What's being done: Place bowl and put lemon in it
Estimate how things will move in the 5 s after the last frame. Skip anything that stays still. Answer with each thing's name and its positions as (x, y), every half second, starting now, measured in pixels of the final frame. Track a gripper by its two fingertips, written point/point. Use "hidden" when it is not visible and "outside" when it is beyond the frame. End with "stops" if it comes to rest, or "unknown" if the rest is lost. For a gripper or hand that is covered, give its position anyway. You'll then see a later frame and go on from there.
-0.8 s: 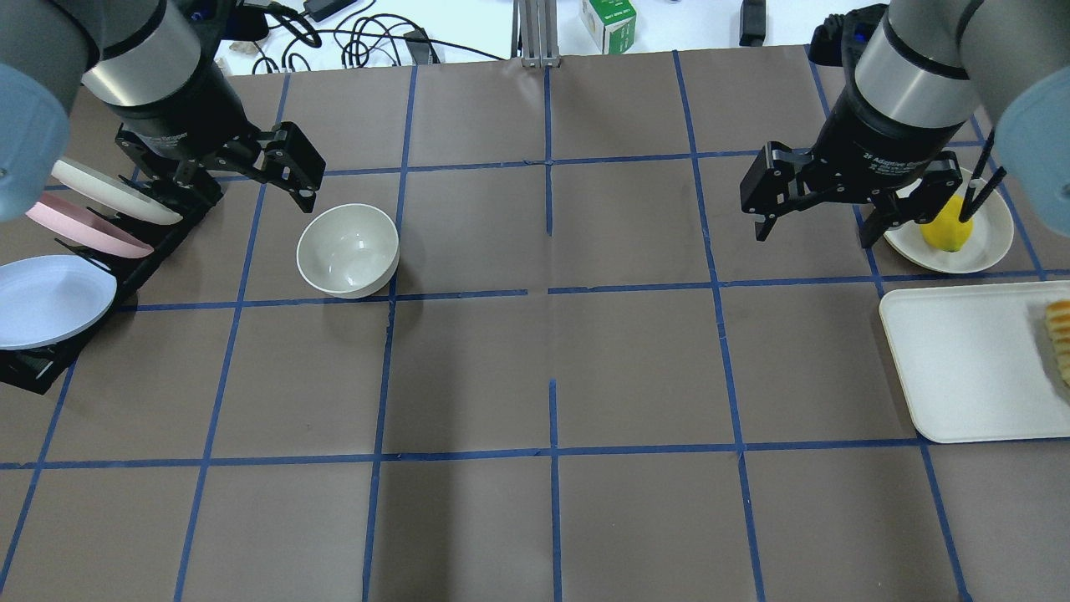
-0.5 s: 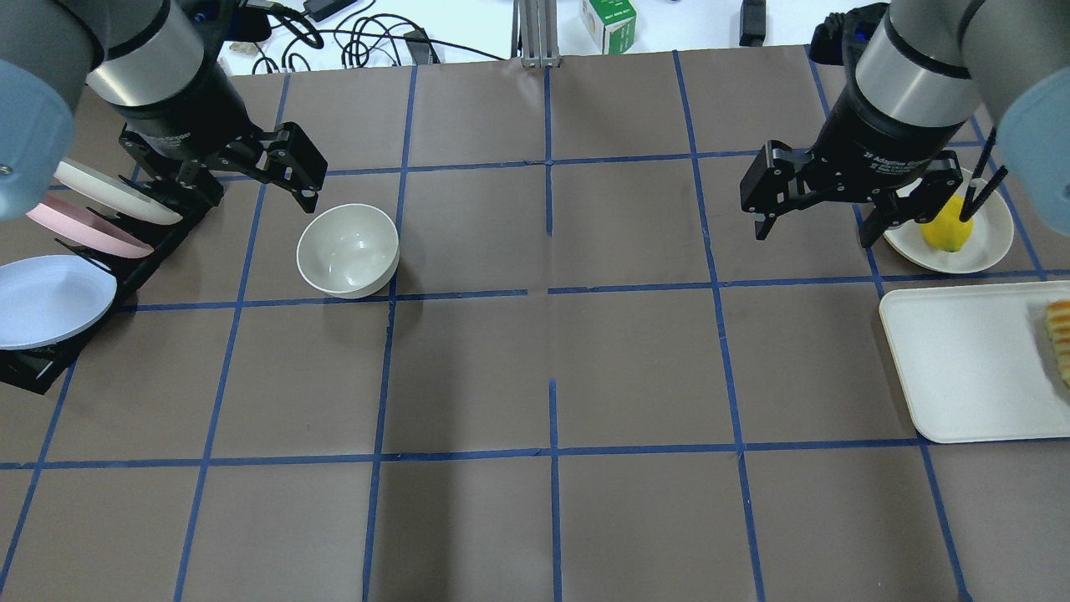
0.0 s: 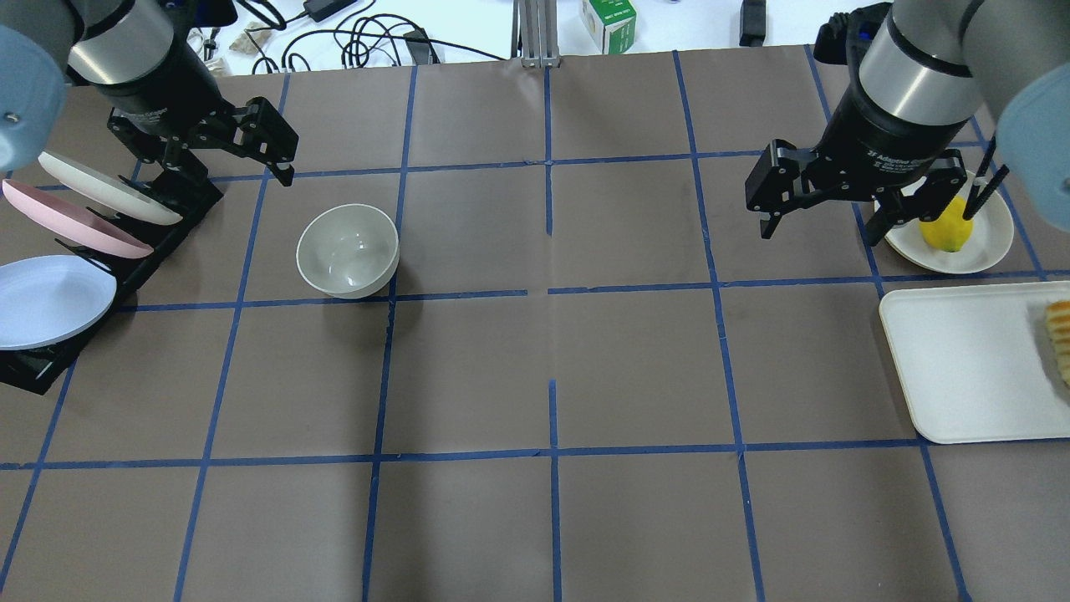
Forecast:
white bowl: (348, 251) (348, 251) (348, 251) (348, 251) (349, 250) (404, 244) (494, 244) (539, 256) (548, 261) stops
yellow lemon: (945, 222) (945, 222) (945, 222) (945, 222) (945, 222) (946, 223) (954, 221) (930, 207) (838, 195) (727, 198) (629, 212)
robot's left gripper: (210, 179)/(289, 178) (251, 193)/(311, 194) (267, 236)/(320, 237) (295, 256)/(324, 255) (317, 260)/(317, 260) (349, 251)/(349, 251) (459, 258)/(459, 258) (503, 269)/(503, 269) (485, 259)/(507, 254) (366, 226)/(431, 216) (273, 213)/(352, 206)
robot's right gripper: (767, 232)/(862, 239) (829, 212)/(916, 222) (890, 196)/(960, 195) (909, 203)/(975, 196) (912, 218)/(977, 211) (918, 227)/(981, 220) (930, 225)/(970, 221) (916, 207)/(959, 205) (814, 195)/(858, 195) (697, 198)/(741, 202) (607, 205)/(649, 214)

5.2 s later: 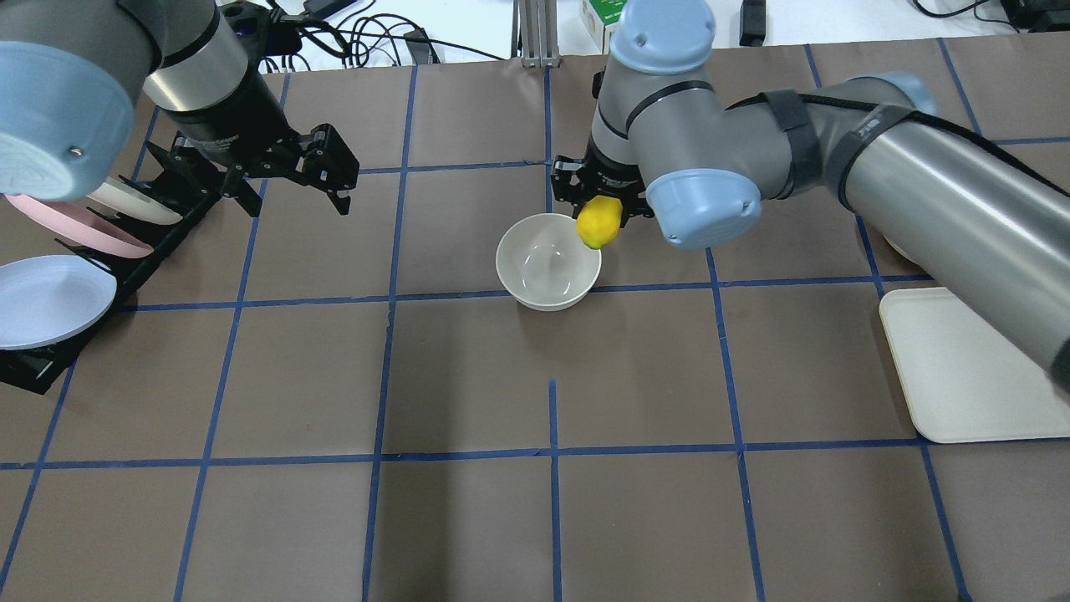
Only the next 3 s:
yellow lemon: (599, 221) (557, 245) (549, 261) (553, 274) stops
robot's left gripper: (263, 210)/(344, 207) (248, 200)/(331, 202) (229, 200)/(314, 200) (221, 205)/(308, 204) (207, 205)/(295, 202) stops
robot's right gripper: (579, 215)/(620, 223) (537, 240)/(576, 247) (533, 256)/(570, 262) (537, 273)/(573, 278) (533, 267)/(577, 273) (535, 240)/(596, 248) (603, 204)/(671, 212)

